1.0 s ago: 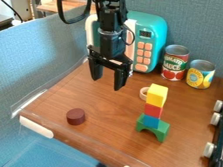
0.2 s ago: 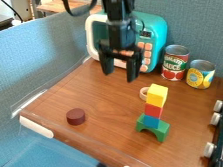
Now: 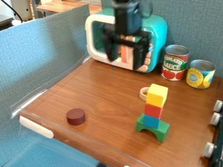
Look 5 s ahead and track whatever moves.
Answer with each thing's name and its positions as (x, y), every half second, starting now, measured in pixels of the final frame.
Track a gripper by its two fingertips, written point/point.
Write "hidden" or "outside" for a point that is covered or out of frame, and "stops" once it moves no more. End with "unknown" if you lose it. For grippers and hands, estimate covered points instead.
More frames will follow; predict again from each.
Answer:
yellow cube: (157, 95) (157, 95) (157, 95) (157, 95) (157, 96) (151, 91) (124, 69) (102, 85) (99, 93) (98, 98) (98, 100)
black robot gripper: (112, 60)/(137, 69) (141, 48)/(169, 59) (147, 69)/(175, 81) (147, 81)/(174, 93) (147, 88)/(168, 97) (142, 86)/(160, 93) (115, 64)/(133, 71) (94, 80)/(109, 87) (92, 88)/(105, 95) (92, 93)/(103, 100) (92, 92)/(105, 99)

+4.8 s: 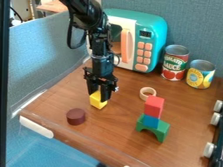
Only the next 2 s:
black robot gripper: (92, 95)/(103, 102) (91, 87)/(108, 94) (101, 66)/(120, 76) (107, 77)/(130, 87) (111, 84)/(135, 93)

